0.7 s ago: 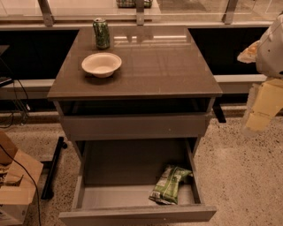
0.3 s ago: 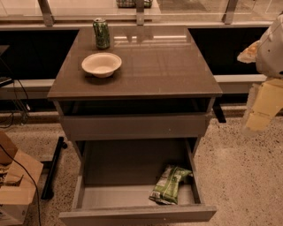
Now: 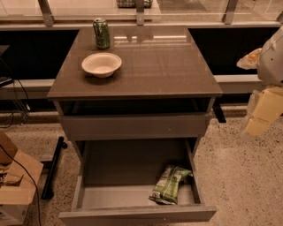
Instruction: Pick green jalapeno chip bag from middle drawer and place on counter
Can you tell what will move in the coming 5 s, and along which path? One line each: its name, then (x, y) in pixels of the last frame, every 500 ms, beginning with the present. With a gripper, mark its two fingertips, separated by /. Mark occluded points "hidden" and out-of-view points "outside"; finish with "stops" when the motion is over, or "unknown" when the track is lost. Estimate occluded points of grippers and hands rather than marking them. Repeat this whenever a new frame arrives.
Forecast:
robot gripper: (237, 64)/(245, 138) (226, 83)/(238, 152) (220, 94)/(230, 160) (216, 101)/(223, 166) (211, 115)/(216, 176) (205, 130)/(209, 186) (202, 135)/(207, 188) (195, 141)/(197, 192) (188, 149)/(189, 197) (180, 155)/(182, 201) (172, 158)/(175, 200)

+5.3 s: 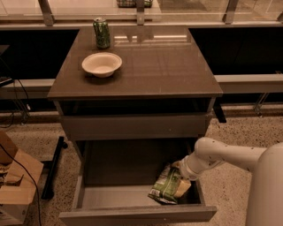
green jalapeno chip bag: (168, 184) (169, 185) (171, 178) (173, 167) (181, 142) (192, 109) (203, 77) (192, 69) (182, 62) (172, 52) (172, 44)
robot gripper: (172, 165)/(175, 197) (175, 171)/(176, 189) (179, 165)/(179, 179) (182, 154)/(182, 167) (192, 127)/(192, 142) (204, 92)/(205, 110) (217, 57)/(218, 78) (205, 51)/(207, 70) (193, 44)/(195, 63) (184, 36)/(185, 53) (183, 29)/(184, 45)

